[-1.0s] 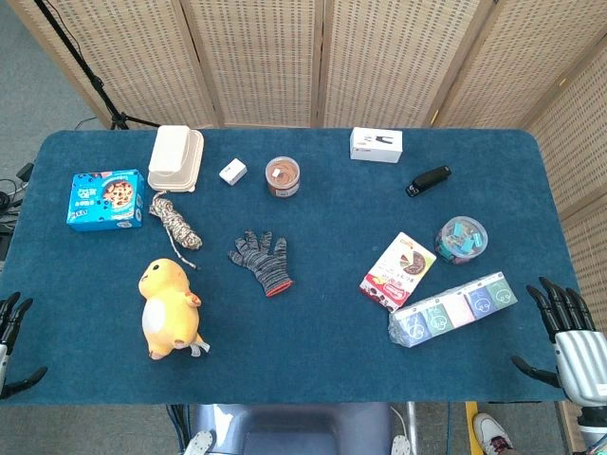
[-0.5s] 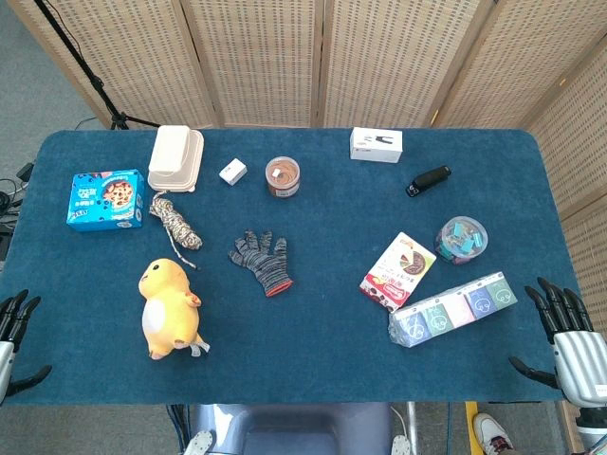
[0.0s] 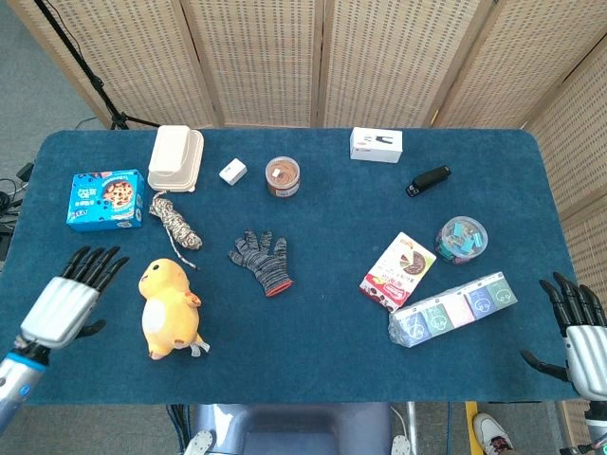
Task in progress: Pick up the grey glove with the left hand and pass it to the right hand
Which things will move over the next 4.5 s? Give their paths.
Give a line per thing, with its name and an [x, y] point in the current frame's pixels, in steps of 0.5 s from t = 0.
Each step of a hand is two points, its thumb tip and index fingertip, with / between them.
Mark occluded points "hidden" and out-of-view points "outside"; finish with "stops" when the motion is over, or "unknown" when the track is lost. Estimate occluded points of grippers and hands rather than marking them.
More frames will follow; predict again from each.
grey knit glove with red cuff: [263, 262] [263, 262] [263, 262] [263, 262] [265, 261] [272, 257] [288, 249] [317, 245] [338, 256] [343, 264]
left robot hand: [104, 322]/[128, 258] [188, 279]/[229, 225] [215, 275]/[253, 226] [237, 270]/[266, 232] [248, 261]/[258, 249] [255, 253]/[264, 243] [271, 243]/[279, 233] [300, 238]/[307, 227] [320, 248]/[326, 237] [324, 256]/[331, 245]
right robot hand: [522, 352]/[541, 281] [530, 340]/[551, 271] [543, 334]/[569, 266] [546, 333]/[573, 265] [548, 334]/[576, 266] [542, 337]/[566, 268] [513, 341]/[515, 274] [458, 347]/[433, 286] [407, 353]/[373, 299] [395, 347]/[363, 295]

